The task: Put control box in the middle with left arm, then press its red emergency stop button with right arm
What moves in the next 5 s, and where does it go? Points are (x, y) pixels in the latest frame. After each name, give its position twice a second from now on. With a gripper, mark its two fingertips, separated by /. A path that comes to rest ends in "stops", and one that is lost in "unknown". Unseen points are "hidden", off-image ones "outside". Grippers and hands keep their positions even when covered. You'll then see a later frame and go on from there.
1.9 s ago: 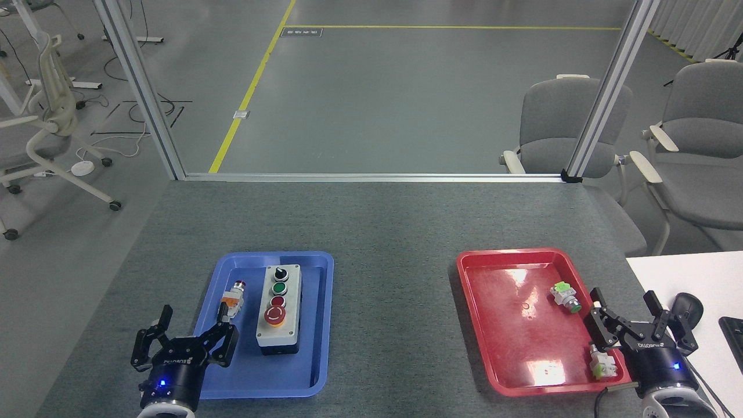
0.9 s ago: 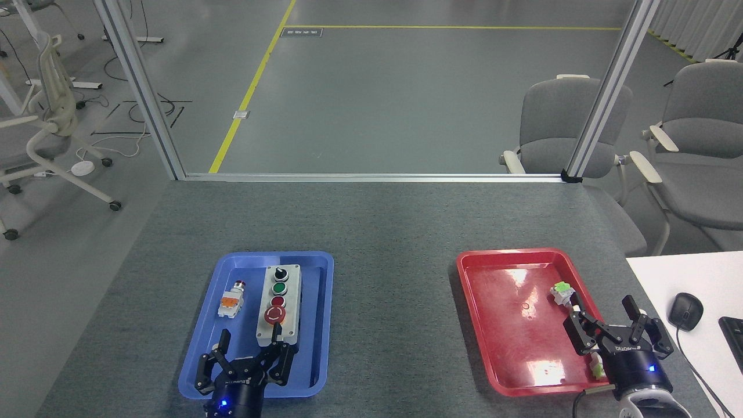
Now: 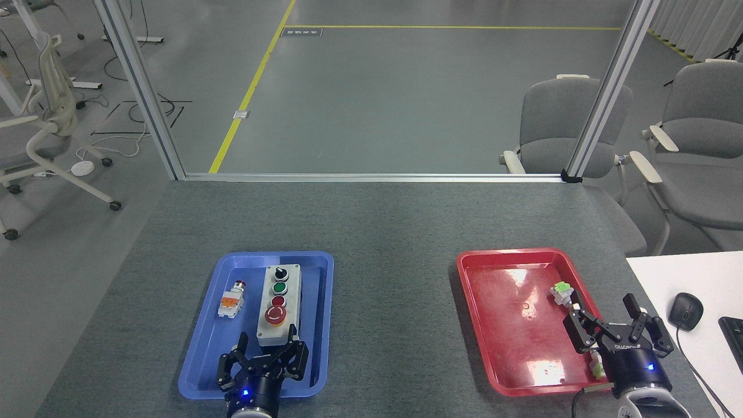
grey control box with buttons: (279, 309) (280, 307) (281, 306) (281, 303) (272, 288) (321, 277) (375, 289) (401, 307) (412, 316) stops
robot's left gripper: (243, 335)/(287, 326) (253, 333)/(296, 325) (260, 323)/(303, 316) (264, 319)/(296, 313) (274, 305)/(274, 305) (319, 285)/(319, 285) (376, 300)/(376, 300) (399, 319)/(399, 319) (396, 325)/(412, 332) (383, 324)/(421, 340) (388, 321)/(428, 338)
robot's right gripper: (623, 296)/(575, 294) (624, 294)/(575, 292) (622, 297)/(575, 294) (610, 298)/(562, 296) (603, 298)/(555, 297) stops

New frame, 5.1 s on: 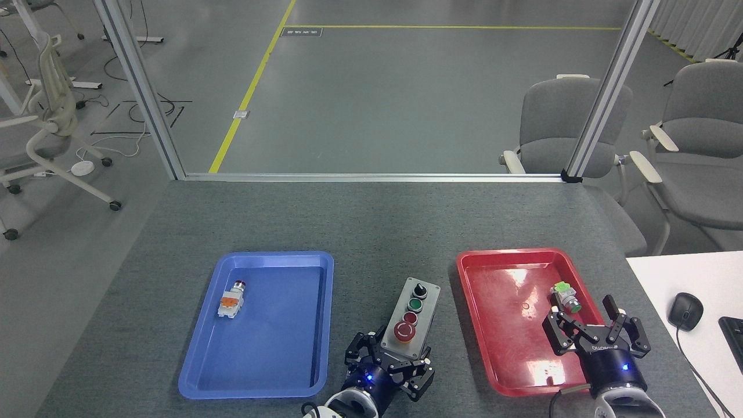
grey control box with buttons: (411, 320) (387, 314) stops
blue tray: (260, 324) (246, 321) (241, 320) stops
white and orange switch part: (232, 300) (224, 296) (219, 294) stops
robot's left gripper: (384, 327)/(425, 345) (321, 329)/(360, 342) (263, 309)/(304, 319) (185, 281)/(230, 279) (119, 260)/(170, 245) (118, 262)/(167, 241) (121, 262)/(170, 242) (126, 262)/(175, 244) (192, 281)/(237, 267) (199, 294)/(243, 280) (199, 294)/(243, 280)
robot's right gripper: (602, 297)/(555, 296) (600, 292)/(553, 292) (598, 292)/(550, 291) (546, 285)/(525, 287) (470, 285)/(470, 285) (399, 273)/(399, 273) (361, 285)/(361, 285) (355, 304)/(355, 304) (356, 304)/(356, 304) (429, 257)/(387, 265) (526, 273)/(484, 275)

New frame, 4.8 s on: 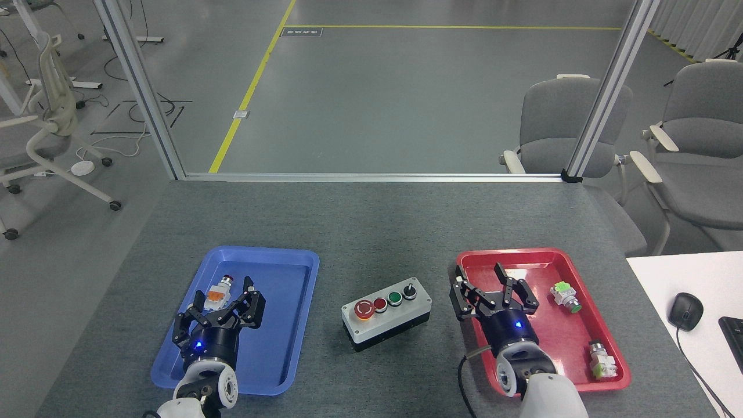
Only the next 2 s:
robot's right gripper: (496, 266)/(454, 270) (571, 291)/(527, 290) (602, 293)/(558, 287) (582, 274)/(534, 269) (576, 269)/(528, 267)

